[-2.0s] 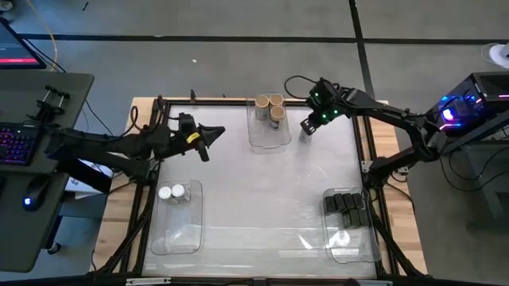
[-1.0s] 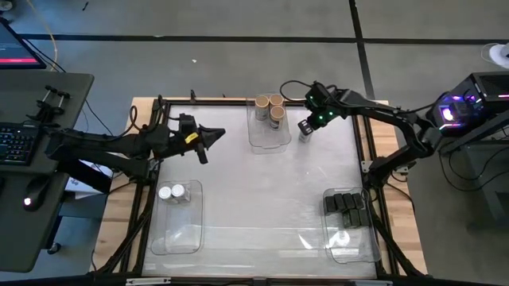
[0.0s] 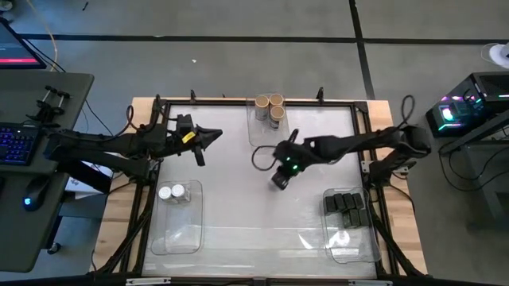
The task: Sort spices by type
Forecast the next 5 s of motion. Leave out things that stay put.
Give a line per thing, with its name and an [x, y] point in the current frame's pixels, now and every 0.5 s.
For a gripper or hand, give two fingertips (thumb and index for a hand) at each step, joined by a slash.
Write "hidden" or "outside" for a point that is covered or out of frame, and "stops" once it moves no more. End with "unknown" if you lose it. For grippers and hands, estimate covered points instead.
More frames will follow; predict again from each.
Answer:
white-capped spice bottle: [276, 181] [240, 188] [240, 187] [239, 187] [239, 187] [239, 187] [238, 186] [235, 186] [217, 185] [190, 189] [188, 189]
robot's left gripper: [222, 131]/[222, 131] [224, 138]/[224, 138] [229, 143]/[230, 146] [240, 159]/[243, 174] [237, 176]/[244, 188] [237, 179]/[243, 192] [237, 179]/[244, 192] [238, 183]/[242, 191] [224, 170]/[224, 179] [187, 182]/[187, 192] [187, 190]/[186, 200]
robot's right gripper: [278, 175]/[278, 175] [239, 181]/[239, 181] [259, 152]/[259, 152] [296, 138]/[296, 138] [297, 136]/[297, 136] [298, 134]/[298, 134] [297, 133]/[297, 133] [296, 133]/[296, 133] [294, 132]/[294, 132] [290, 130]/[290, 130] [287, 129]/[287, 129]

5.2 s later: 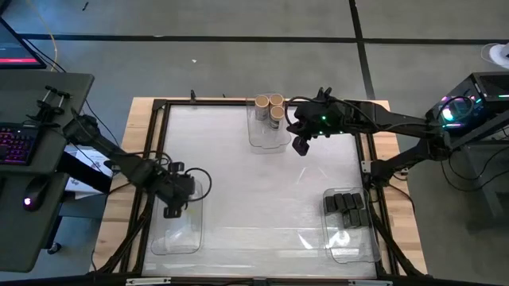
robot's left gripper: [188, 189]/[187, 199] [188, 186]/[188, 195] [190, 181]/[189, 196] [178, 184]/[178, 198] [170, 215]/[170, 215] [169, 203]/[169, 203] [168, 207]/[168, 207] [189, 188]/[189, 188] [199, 190]/[199, 190] [204, 190]/[204, 190] [196, 193]/[196, 193]
robot's right gripper: [287, 129]/[287, 129] [287, 129]/[287, 129] [287, 129]/[287, 129] [287, 129]/[287, 129] [286, 129]/[286, 129] [282, 136]/[282, 136] [278, 137]/[278, 137] stops

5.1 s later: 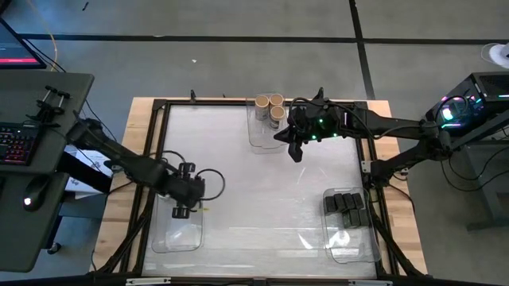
robot's left gripper: [196, 194]/[196, 194] [169, 209]/[169, 209] [165, 199]/[165, 199] [167, 204]/[167, 204] [170, 215]/[170, 215] [188, 161]/[188, 161] [233, 136]/[233, 136] [209, 130]/[209, 130] [195, 134]/[195, 134] [198, 139]/[198, 139] [198, 139]/[198, 139]
robot's right gripper: [274, 138]/[274, 138] [274, 138]/[274, 138] [274, 137]/[274, 137] [274, 137]/[274, 137] [274, 137]/[274, 137] [274, 131]/[274, 131] [285, 145]/[285, 145] [305, 136]/[305, 136] [286, 130]/[286, 130] [292, 131]/[292, 131] [277, 133]/[277, 133]

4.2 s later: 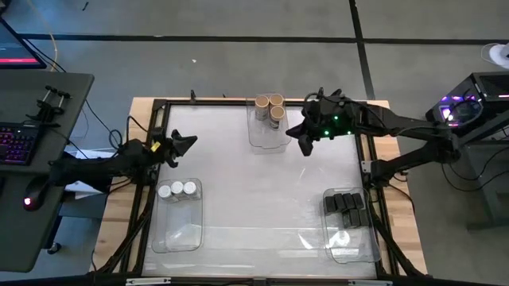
robot's left gripper: [197, 138]/[197, 138] [198, 139]/[198, 139] [197, 139]/[197, 139] [189, 136]/[189, 136] [189, 136]/[189, 136] [189, 136]/[189, 136] [189, 136]/[189, 136] [190, 136]/[190, 136] [193, 145]/[193, 145] [200, 159]/[200, 159] [200, 162]/[200, 162]
robot's right gripper: [286, 132]/[286, 132] [291, 126]/[291, 126] [284, 145]/[284, 145] [329, 138]/[329, 138] [316, 148]/[316, 148] [312, 155]/[312, 155] [313, 165]/[313, 165] [321, 156]/[321, 156] stops

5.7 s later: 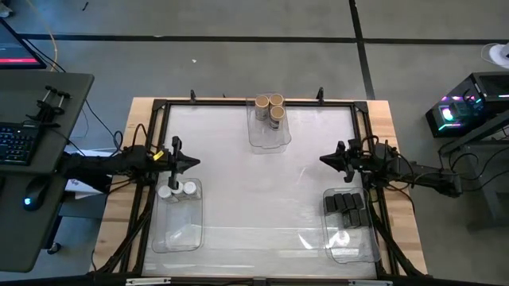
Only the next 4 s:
human hand: outside outside outside outside outside outside outside [1, 195]/[12, 190] [12, 196]/[27, 184]

